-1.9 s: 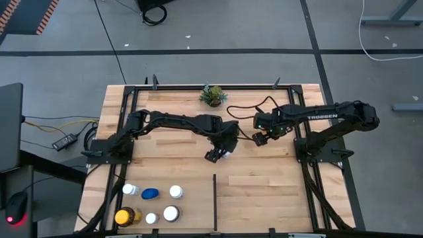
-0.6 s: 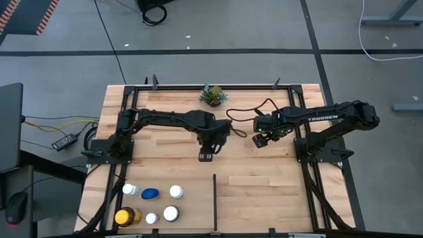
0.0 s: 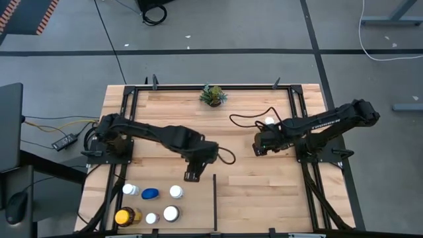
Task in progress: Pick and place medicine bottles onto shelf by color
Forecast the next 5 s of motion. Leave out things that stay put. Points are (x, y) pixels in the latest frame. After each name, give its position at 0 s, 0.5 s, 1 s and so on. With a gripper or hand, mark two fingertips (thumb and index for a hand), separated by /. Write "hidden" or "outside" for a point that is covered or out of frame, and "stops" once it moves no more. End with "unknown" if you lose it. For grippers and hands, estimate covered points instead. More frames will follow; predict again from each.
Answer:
robot's left gripper: (202, 159)/(200, 168) (198, 178)/(199, 188) (193, 197)/(194, 208) (198, 204)/(199, 214) (199, 208)/(200, 219) (197, 208)/(199, 223) (195, 206)/(197, 222) (196, 184)/(199, 201) (204, 134)/(206, 146) (213, 110)/(214, 121) (212, 111)/(213, 121)
robot's right gripper: (262, 152)/(274, 148) (264, 162)/(276, 158) (266, 167)/(277, 161) (265, 167)/(277, 161) (265, 167)/(277, 161) (265, 167)/(276, 161) (265, 167)/(276, 161) (263, 163)/(274, 157) (260, 137)/(272, 133) (264, 123)/(277, 122) (262, 124)/(275, 122)

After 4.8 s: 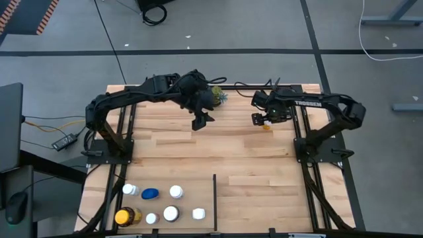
orange bottle with white cap: (268, 123) (268, 123) (264, 125) (252, 130) hidden (228, 132) (217, 128) hidden hidden hidden (217, 141)
human hand: outside outside outside (391, 130)/(397, 143) (349, 52)/(349, 63) outside outside outside outside outside outside
robot's left gripper: (213, 110)/(214, 121) (212, 112)/(213, 121) (212, 111)/(213, 120) (211, 111)/(213, 120) (211, 111)/(213, 119) (202, 102)/(203, 110) (194, 99)/(195, 107) (182, 99)/(184, 107) (177, 99)/(179, 106) (177, 100)/(179, 107) (178, 105)/(180, 112)
robot's right gripper: (263, 125)/(276, 123) (263, 124)/(274, 122) (262, 127)/(271, 125) (249, 133)/(257, 132) (238, 134)/(245, 132) (231, 135)/(237, 132) (218, 129)/(224, 124) (212, 138)/(218, 132) (219, 145)/(225, 140) (215, 145)/(221, 139) (214, 145)/(222, 137)

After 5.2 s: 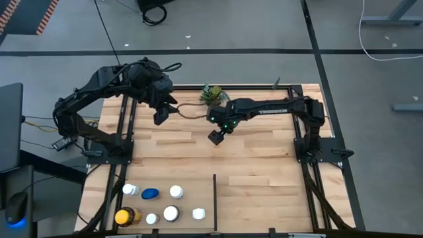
robot's left gripper: (178, 104)/(179, 112) (188, 101)/(190, 111) (211, 118)/(213, 130) (219, 132)/(219, 144) (220, 135)/(220, 148) (219, 134)/(220, 146) (219, 136)/(219, 148) (221, 135)/(221, 148) (215, 137)/(215, 149) stops
robot's right gripper: (216, 139)/(224, 131) (227, 114)/(236, 106) (241, 106)/(251, 97) (247, 111)/(258, 101) (250, 112)/(260, 103) (262, 107)/(273, 98) (267, 103)/(279, 95) stops

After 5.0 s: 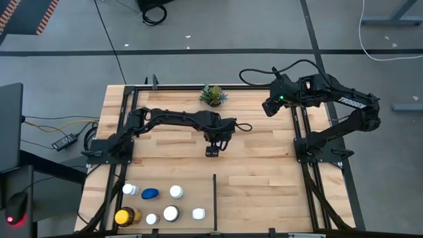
robot's left gripper: (215, 138)/(215, 150) (216, 138)/(216, 148) (215, 139)/(216, 148) (209, 141)/(211, 150) (205, 148)/(206, 158) (200, 154)/(201, 165) (198, 163)/(197, 173) (197, 173)/(197, 184) (197, 178)/(198, 189) (199, 182)/(200, 193) (199, 183)/(200, 194)
robot's right gripper: (267, 102)/(280, 95) (267, 102)/(280, 95) (267, 102)/(280, 94) (268, 100)/(280, 92) (269, 100)/(280, 90) (269, 101)/(280, 90) (268, 101)/(280, 91) (266, 105)/(278, 95) (265, 113)/(276, 102) stops

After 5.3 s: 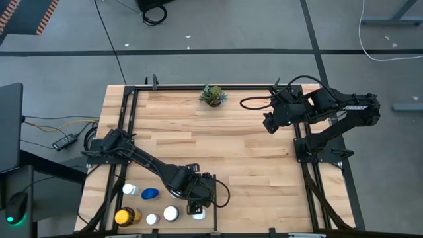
robot's left gripper: (199, 185)/(200, 196) (200, 186)/(201, 197) (201, 187)/(201, 198) (200, 186)/(200, 197) (200, 186)/(201, 198) (200, 185)/(201, 199) (200, 184)/(201, 198) (199, 179)/(200, 194) (198, 162)/(200, 177) (212, 133)/(215, 144) (223, 113)/(224, 116)
robot's right gripper: (264, 115)/(275, 105) (264, 115)/(275, 105) (264, 115)/(275, 105) (264, 115)/(275, 105) (264, 115)/(275, 105) (264, 115)/(275, 105) (264, 115)/(275, 105) (264, 114)/(275, 104) (264, 113)/(275, 103) (263, 113)/(274, 102) (251, 128)/(253, 117)

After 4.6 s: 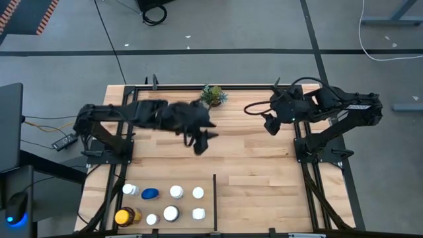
robot's left gripper: (215, 128)/(218, 137) (223, 111)/(224, 114) (225, 105)/(225, 105) (205, 116)/(205, 117) (175, 113)/(175, 113) (172, 121)/(172, 121) (172, 131)/(173, 131) (168, 137)/(168, 137) (164, 134)/(164, 134) stops
robot's right gripper: (262, 115)/(271, 103) (252, 129)/(252, 119) (250, 118)/(250, 118) (252, 109)/(252, 109) (259, 115)/(259, 115) (262, 119)/(262, 119) (257, 130)/(257, 130) stops

